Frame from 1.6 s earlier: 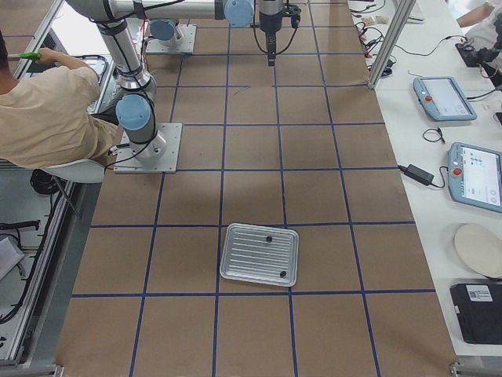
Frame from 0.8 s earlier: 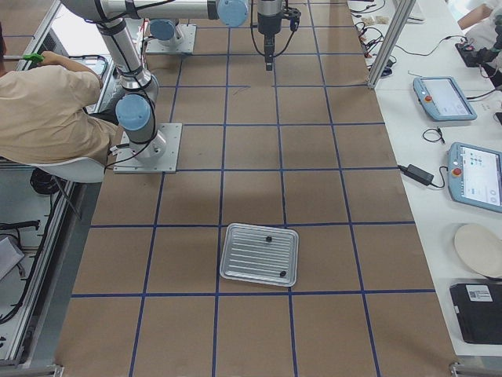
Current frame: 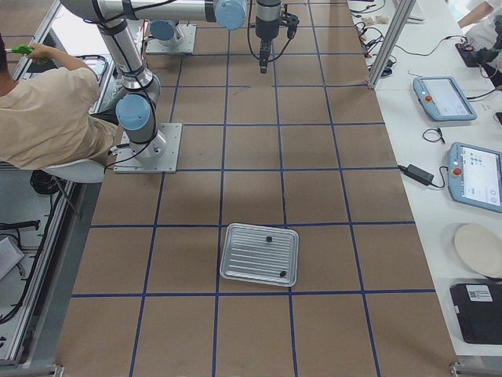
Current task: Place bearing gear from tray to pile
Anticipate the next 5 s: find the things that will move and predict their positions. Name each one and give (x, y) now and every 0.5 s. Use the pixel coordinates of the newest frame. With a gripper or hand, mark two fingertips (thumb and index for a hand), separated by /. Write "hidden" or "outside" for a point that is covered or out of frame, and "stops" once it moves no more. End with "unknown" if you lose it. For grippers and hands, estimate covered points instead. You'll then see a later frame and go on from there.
small black bearing gear: (283, 274) (283, 274) (283, 274) (283, 274) (283, 274) (283, 274) hidden hidden hidden hidden (297, 123)
hand on the left: (27, 49)/(24, 53) (25, 45)/(22, 49) (22, 40)/(19, 45) outside outside outside outside (17, 13)/(13, 18) (34, 9)/(31, 14) stops
robot's right gripper: (266, 58)/(263, 73) (270, 91)/(271, 108) (271, 158)/(277, 180) (271, 220)/(282, 243) (271, 247)/(285, 269) (272, 256)/(286, 275) (273, 259)/(284, 276) (274, 262)/(283, 275) (277, 267)/(279, 270) (289, 232)/(291, 235) (298, 134)/(300, 137)

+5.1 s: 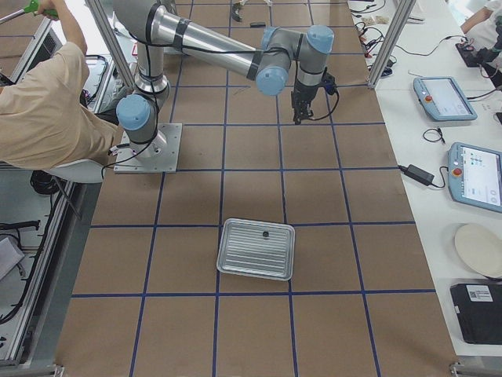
small black bearing gear: (297, 123) (287, 109) (277, 96) (266, 82) hidden hidden hidden hidden (257, 79) stops
hand on the left: (37, 7)/(35, 13) (41, 5)/(39, 9) (45, 3)/(43, 6) (49, 2)/(47, 3) (56, 2)/(55, 6) (23, 14)/(20, 19) (3, 23)/(0, 27) (3, 25)/(0, 29) (2, 27)/(0, 31) outside outside
robot's left gripper: outside outside outside outside outside (258, 13)/(259, 23) (256, 36)/(257, 47) (258, 51)/(258, 62) (258, 64)/(257, 75) (258, 72)/(258, 83) (258, 78)/(257, 83)
robot's right gripper: (296, 124)/(298, 127) (274, 83)/(275, 85) (258, 74)/(258, 76) (264, 74)/(265, 82) (282, 86)/(287, 100) (288, 130)/(296, 146) (273, 186)/(282, 206) (262, 221)/(270, 243) (261, 226)/(268, 246) (262, 228)/(268, 244) (264, 232)/(267, 239)

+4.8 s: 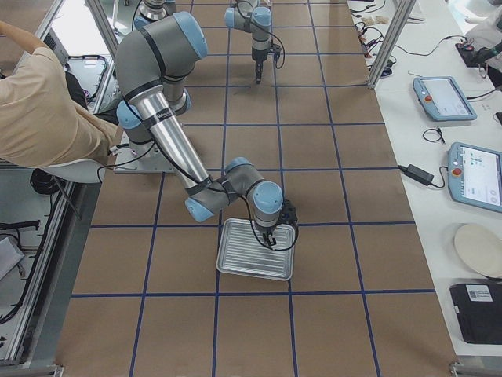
small black bearing gear: (258, 82) (263, 73) (269, 63) hidden hidden hidden hidden hidden hidden hidden hidden
small black bearing gear: hidden hidden (294, 191) (287, 141) (277, 101) (266, 90) (255, 79) (252, 75) stops
hand on the left: outside outside outside outside outside outside (16, 35)/(13, 38) (24, 37)/(20, 40) (36, 39)/(31, 42) (47, 42)/(42, 45) (79, 48)/(76, 52)
robot's left gripper: (258, 76)/(257, 83) (259, 78)/(258, 81) (267, 65)/(267, 68) (276, 33)/(276, 36) (273, 8)/(273, 11) (260, 4)/(260, 6) (255, 12)/(255, 14) (254, 15)/(254, 17) (253, 13)/(253, 17) (261, 5)/(261, 12) (268, 16)/(269, 24)
robot's right gripper: (263, 230)/(267, 242) (266, 231)/(268, 237) (282, 197)/(285, 202) (289, 136)/(292, 140) (267, 84)/(269, 87) (251, 70)/(251, 74) (255, 65)/(255, 75) (273, 50)/(275, 64) (262, 30)/(265, 44) (265, 44)/(266, 59) (267, 51)/(268, 67)

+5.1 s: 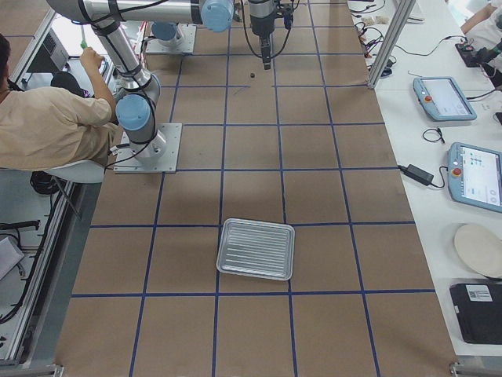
hand on the left: (85, 50)/(82, 53) (82, 49)/(79, 52) (80, 49)/(76, 51) (78, 48)/(74, 49) (81, 47)/(77, 49) (96, 67)/(93, 64) outside outside (82, 59)/(78, 57) (79, 57)/(76, 55) (76, 55)/(72, 52)
robot's left gripper: (268, 18)/(268, 27) (261, 40)/(261, 50) (253, 60)/(255, 71) (249, 67)/(251, 78) (250, 72)/(251, 79) (253, 74)/(253, 77) (264, 55)/(264, 58) (269, 23)/(270, 26) (262, 8)/(262, 10) (256, 5)/(256, 6) (253, 10)/(253, 11)
robot's right gripper: (267, 53)/(268, 68) (266, 56)/(267, 72) (266, 55)/(268, 71) (271, 56)/(273, 72) (283, 53)/(286, 69) stops

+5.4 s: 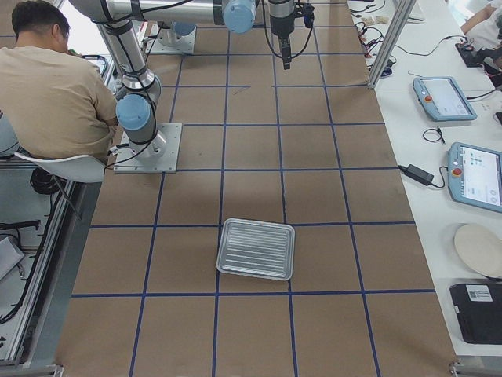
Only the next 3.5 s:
hand on the left: (73, 53)/(69, 50) (73, 54)/(69, 51) (72, 52)/(68, 46) (70, 50)/(68, 40) (71, 51)/(68, 43) (72, 53)/(69, 49) (71, 51)/(67, 47) (70, 49)/(66, 45)
robot's left gripper: (252, 13)/(252, 14) (252, 13)/(251, 15) (252, 9)/(251, 13) outside/(258, 4) outside outside outside outside

